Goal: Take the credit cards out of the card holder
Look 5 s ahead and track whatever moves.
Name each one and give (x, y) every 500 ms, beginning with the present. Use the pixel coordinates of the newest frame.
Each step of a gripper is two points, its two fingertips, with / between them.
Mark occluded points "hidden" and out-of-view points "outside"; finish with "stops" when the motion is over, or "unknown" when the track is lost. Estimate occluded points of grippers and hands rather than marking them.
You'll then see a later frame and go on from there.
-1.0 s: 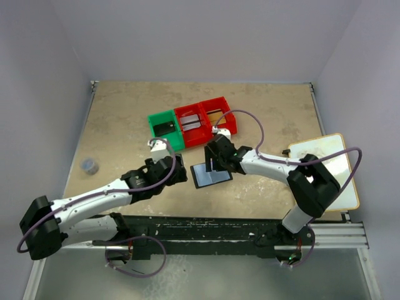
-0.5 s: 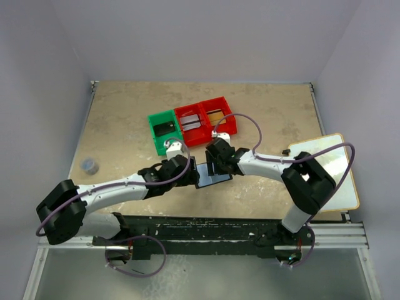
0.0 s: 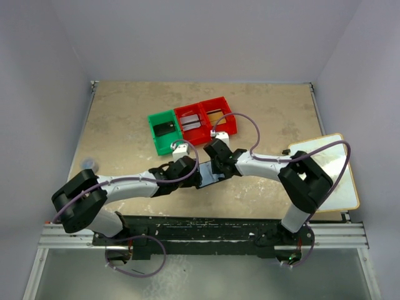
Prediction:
robot's left gripper: (187, 179)/(201, 178) (191, 177)/(201, 176) (192, 176)/(202, 175) (191, 177)/(200, 176) (190, 176)/(200, 175) (188, 177)/(199, 175) (192, 176)/(203, 174) (191, 178)/(201, 176) (195, 177)/(203, 175) (198, 176)/(199, 176) (195, 177)/(196, 177)
robot's right gripper: (215, 169)/(220, 168) (212, 170)/(218, 169) (209, 171)/(217, 171) (213, 171)/(222, 171) (206, 167)/(215, 167) (205, 172)/(213, 172) (205, 171)/(213, 172) (204, 171)/(213, 172) (204, 171)/(212, 172) (204, 171)/(212, 172) (212, 173)/(222, 174)

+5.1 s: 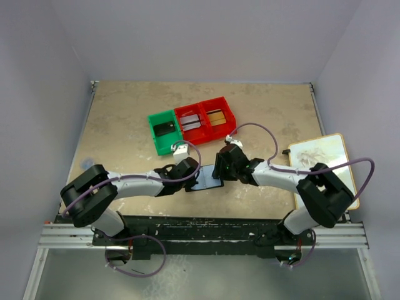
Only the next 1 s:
robot's left gripper: (194, 178)/(195, 178) (184, 176)/(193, 175) (135, 148)/(152, 141)
robot's right gripper: (213, 175)/(222, 175) (215, 175)/(223, 175) (236, 137)/(258, 137)

